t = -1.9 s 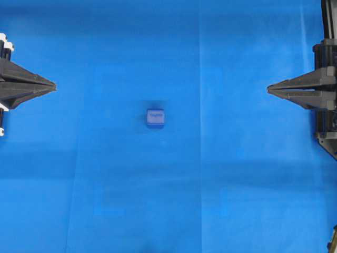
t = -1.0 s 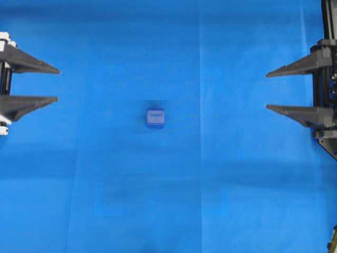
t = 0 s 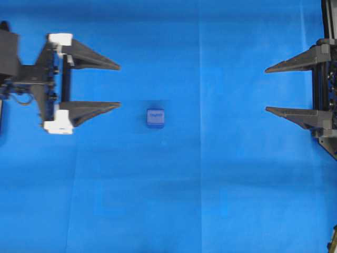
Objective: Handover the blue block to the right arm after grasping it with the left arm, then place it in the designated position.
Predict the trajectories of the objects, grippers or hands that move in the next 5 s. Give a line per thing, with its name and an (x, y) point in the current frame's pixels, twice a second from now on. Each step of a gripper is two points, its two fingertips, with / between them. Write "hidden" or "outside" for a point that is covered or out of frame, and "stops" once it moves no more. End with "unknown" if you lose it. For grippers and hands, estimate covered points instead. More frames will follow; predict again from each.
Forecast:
robot's left gripper: (123, 62)/(121, 109) (167, 63)/(169, 107) (167, 77)/(170, 117) (165, 88)/(165, 127) (166, 89)/(166, 128) (166, 89)/(166, 128) (166, 89)/(166, 128) (165, 92)/(165, 130) (163, 101)/(165, 136) (160, 107)/(163, 139) (161, 116)/(162, 133)
robot's right gripper: (272, 114)/(269, 65) (272, 114)/(269, 64) (272, 114)/(268, 64) (270, 114)/(266, 65) (269, 115)/(266, 65) (268, 115)/(265, 66) (269, 115)/(265, 66) (267, 115)/(264, 66) (263, 116)/(260, 68) stops

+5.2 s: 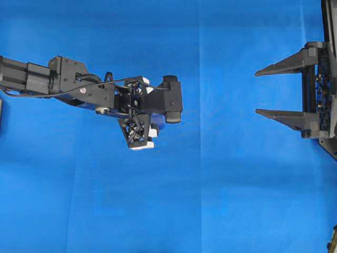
blue block: (155, 118) (152, 115) (149, 112) (147, 107) (145, 101) (143, 98) (144, 98) (143, 97) (135, 97) (119, 97) (118, 96)
robot's left gripper: (161, 116)/(162, 134) (157, 116)/(158, 134) (153, 106)/(154, 126) (152, 95)/(152, 117) (150, 94)/(151, 116) (151, 93)/(152, 115) (151, 93)/(152, 115) (152, 91)/(153, 114) (143, 89)/(142, 113) (128, 90)/(127, 113) (127, 89)/(126, 112)

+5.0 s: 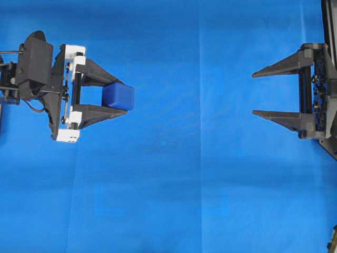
robot's right gripper: (258, 118)/(255, 70) (256, 121)/(256, 70) (250, 118)/(253, 84) (248, 115)/(250, 88) (247, 115)/(250, 88) (247, 115)/(249, 88) (247, 115)/(249, 88) (226, 116)/(221, 92) (179, 120)/(166, 98) (142, 115)/(124, 94) (126, 115)/(106, 93)

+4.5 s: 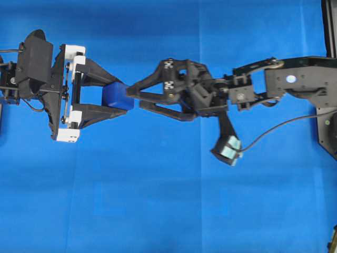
blue block: (118, 96) (118, 95) (117, 94) (117, 93) (117, 93) (120, 94) (154, 95) (189, 92) (203, 90) (211, 87) (214, 86)
robot's left gripper: (127, 88)/(126, 112) (127, 88)/(125, 111) (126, 88)/(125, 111) (126, 86)/(125, 110) (126, 86)/(125, 110) (127, 76)/(125, 121) (124, 74)/(121, 119) stops
robot's right gripper: (142, 115)/(125, 94) (126, 115)/(106, 94) (122, 114)/(102, 93) (114, 100)/(105, 90) (114, 102)/(104, 91) (114, 102)/(104, 92) (153, 103)/(145, 92) (192, 98)/(187, 88) (195, 104)/(192, 85) (204, 99)/(204, 79) (205, 99)/(205, 79)

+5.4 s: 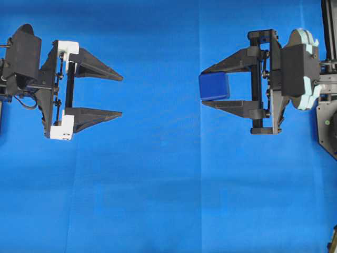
blue block: (214, 86) (214, 87) (214, 87) (222, 91) (227, 92) (225, 93) (211, 99) (180, 113) (165, 122) (153, 123) (153, 123)
robot's right gripper: (205, 99)/(205, 79) (205, 100)/(205, 79) (205, 100)/(205, 80) (213, 103)/(214, 84) (217, 103)/(218, 85) (215, 104)/(216, 86) (200, 115)/(200, 98) (170, 125)/(171, 110) (155, 133)/(156, 120) (145, 134)/(146, 121) (145, 134)/(147, 121)

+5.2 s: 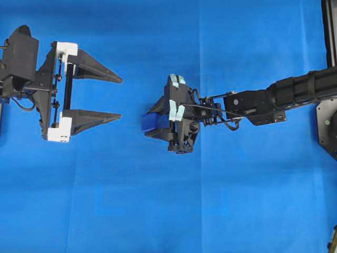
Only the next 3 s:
robot's right gripper: (146, 135)/(148, 120) (147, 139)/(151, 111) (155, 130)/(160, 97) (185, 117)/(189, 79) (203, 111)/(206, 72) (203, 113)/(204, 72) (207, 116)/(205, 76)

